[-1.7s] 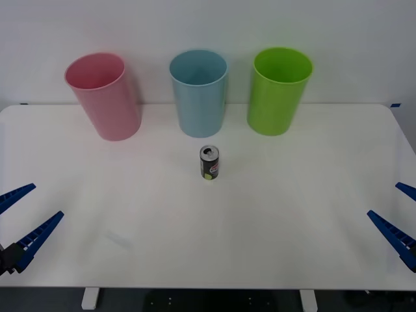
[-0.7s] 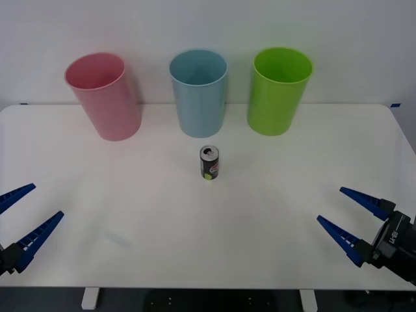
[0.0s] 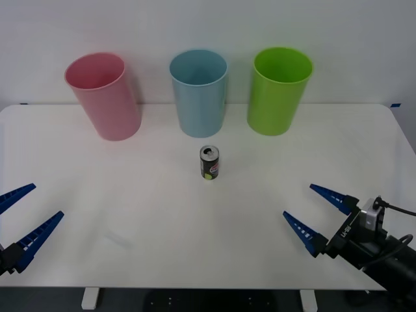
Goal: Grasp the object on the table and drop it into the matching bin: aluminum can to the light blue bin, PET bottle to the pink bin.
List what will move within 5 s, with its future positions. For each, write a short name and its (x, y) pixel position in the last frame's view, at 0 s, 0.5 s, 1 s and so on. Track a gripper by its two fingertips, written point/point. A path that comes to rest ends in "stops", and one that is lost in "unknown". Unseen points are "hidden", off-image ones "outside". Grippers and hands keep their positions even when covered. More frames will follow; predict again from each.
right gripper: (284, 213)/(311, 186) (262, 205)/(293, 180) (244, 200)/(276, 178) (226, 196)/(260, 176) (217, 188)/(251, 169) (208, 181)/(241, 162) (200, 174)/(233, 156) (200, 171)/(231, 154) (200, 169)/(229, 152) (200, 169)/(225, 154) (204, 167)/(218, 158)

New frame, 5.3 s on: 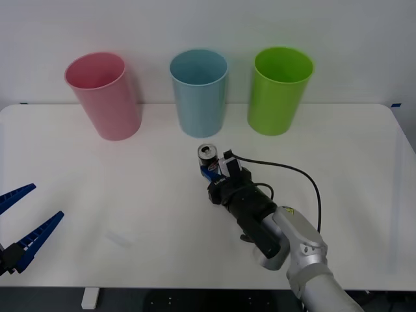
black Pepsi can: (209, 161) (207, 162) (235, 156) (256, 131) (255, 99) (236, 65) (214, 48) (196, 35) (195, 40) (195, 44) hidden
right gripper: (201, 167)/(215, 158) (199, 169)/(215, 159) (226, 164)/(242, 153) (244, 140)/(263, 128) (242, 109)/(261, 98) (225, 75)/(244, 65) (204, 58)/(222, 49) (187, 43)/(205, 36) (184, 38)/(205, 33) (181, 33)/(206, 30) (172, 32)/(211, 28)

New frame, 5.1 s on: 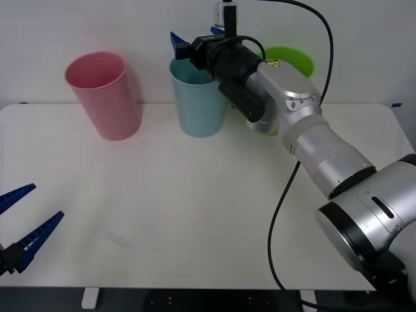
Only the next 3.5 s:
right gripper: (171, 33)/(211, 27) (181, 31)/(220, 27) (205, 46)/(243, 36) (234, 83)/(270, 65) (274, 137)/(306, 109) (315, 190)/(344, 154) (345, 243)/(371, 198) (356, 244)/(382, 202)

